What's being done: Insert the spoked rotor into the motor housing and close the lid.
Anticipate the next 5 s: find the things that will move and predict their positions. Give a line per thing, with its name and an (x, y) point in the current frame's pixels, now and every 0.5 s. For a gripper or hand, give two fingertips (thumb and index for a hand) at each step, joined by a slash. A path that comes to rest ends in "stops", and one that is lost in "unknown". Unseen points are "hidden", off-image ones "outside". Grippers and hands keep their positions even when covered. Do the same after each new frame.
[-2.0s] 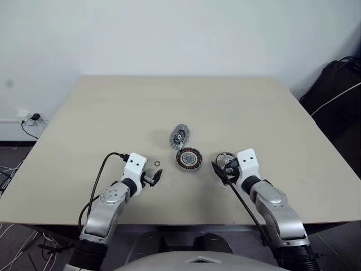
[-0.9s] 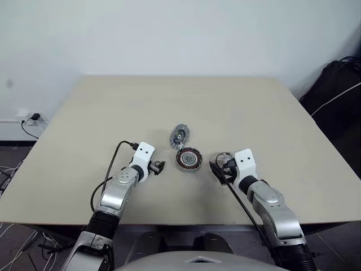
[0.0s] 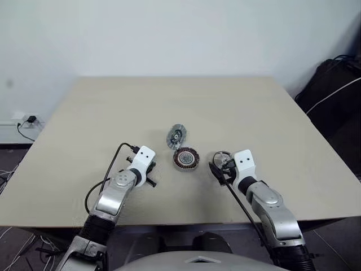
small metal ring: hidden hidden hidden hidden (155, 164) (155, 164) (162, 165) (185, 168) hidden (191, 156) (189, 157)
left gripper: (153, 161)/(156, 163) (186, 155)/(189, 156) (182, 156)/(193, 161) (155, 165)/(171, 167) (150, 161)/(163, 163) (154, 162)/(163, 165) (162, 163)/(166, 164) (187, 164)/(190, 166) (197, 151)/(200, 153) (190, 152)/(196, 155) (188, 153)/(194, 156)
right gripper: (208, 162)/(227, 159) (208, 161)/(226, 159) (207, 163)/(226, 159) (206, 162)/(223, 158) (204, 162)/(221, 159) (205, 163)/(222, 160) (205, 162)/(222, 160) (205, 162)/(222, 159) (204, 161)/(221, 158) stops

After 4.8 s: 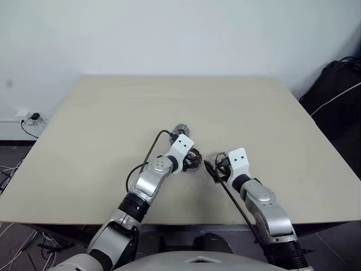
left gripper: (190, 153)/(198, 157) (186, 154)/(189, 155) (178, 156)/(182, 158) (171, 159)/(175, 160) (168, 161)/(171, 162) (168, 161)/(172, 162) (169, 160)/(173, 161) (166, 161)/(169, 162) (162, 159)/(165, 160) (164, 160)/(167, 161) (165, 160)/(168, 161)
right gripper: (204, 160)/(221, 157) (201, 158)/(218, 155) (195, 158)/(207, 154) (188, 158)/(197, 153) (184, 157)/(190, 152) (184, 158)/(189, 154) (184, 160)/(188, 155) (201, 153)/(207, 150) (229, 152)/(237, 150) (243, 154)/(245, 150) (235, 158)/(236, 151)

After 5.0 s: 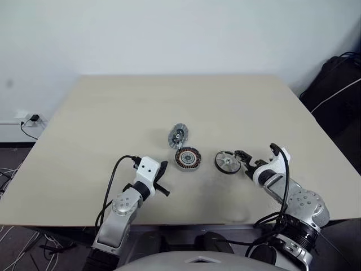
spoked rotor: (228, 163) (228, 162) (229, 162) (228, 156) (204, 153) (192, 153) (191, 154) (189, 156) stops
right gripper: (235, 158)/(236, 151) (235, 163)/(236, 158) (235, 168)/(237, 164) (230, 163)/(232, 159) (208, 157)/(209, 152) (197, 153)/(198, 150) (196, 154)/(197, 150) (198, 149)/(198, 143) (198, 147)/(199, 139) (184, 153)/(189, 148) (184, 157)/(191, 150)

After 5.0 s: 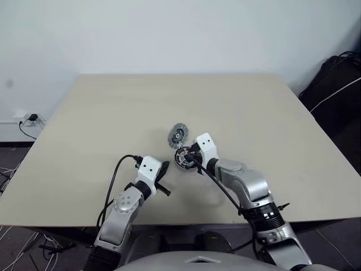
spoked rotor: (188, 158) (189, 158) (189, 157) (189, 157) (194, 156) (202, 162) (199, 164) (193, 166) stops
round motor housing with copper coils: (188, 159) (188, 159) (188, 159) (188, 159) (193, 158) (199, 165) (197, 167) (192, 168) stops
round grey motor lid: (178, 136) (179, 136) (179, 135) (179, 135) (191, 133) (212, 140) (213, 144) (202, 143) stops
right gripper: (184, 157)/(191, 150) (188, 165)/(191, 152) (189, 168)/(191, 151) (188, 168)/(190, 149) (190, 166)/(197, 150) (194, 172)/(201, 152) (191, 172)/(197, 153) (187, 171)/(192, 152) (193, 175)/(196, 156) (197, 178)/(198, 158) (196, 178)/(197, 159)

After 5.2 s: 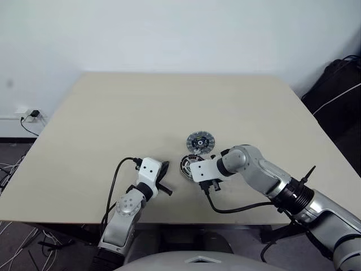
spoked rotor: (193, 167) (193, 167) (202, 169) (202, 175) (194, 173) (188, 173) (184, 175) (182, 175) (179, 175) (181, 176) (183, 175)
round motor housing with copper coils: (193, 168) (193, 168) (200, 171) (199, 177) (192, 176) (187, 175) (184, 177) (182, 177) (179, 176) (181, 177) (183, 177)
round grey motor lid: (201, 143) (202, 144) (220, 153) (227, 164) (218, 163) (212, 163) (208, 166) (205, 165) (200, 164) (197, 168) (192, 171)
right gripper: (195, 178)/(196, 159) (195, 178)/(196, 158) (197, 180)/(201, 160) (193, 185)/(199, 164) (184, 182)/(192, 161) (173, 175)/(180, 159) (160, 164)/(164, 160) (197, 104)/(204, 104) (228, 148)/(239, 143) (197, 159)/(207, 151) (186, 166)/(196, 158)

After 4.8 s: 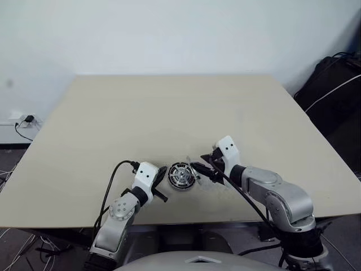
round grey motor lid: (193, 171) (189, 172) (189, 174) (188, 177) (188, 178) (192, 171) stops
right gripper: (190, 164)/(200, 156) (180, 169)/(190, 161) (180, 155)/(190, 148) (180, 142)/(191, 134) (180, 133)/(192, 126) (181, 134)/(193, 127) (186, 131)/(199, 125) (211, 146)/(223, 140) (214, 169)/(223, 160) (198, 178)/(206, 168) (188, 176)/(196, 166)
human hand: outside outside outside outside (194, 194)/(169, 164) (196, 190)/(181, 158) (244, 187)/(238, 167) outside outside outside outside

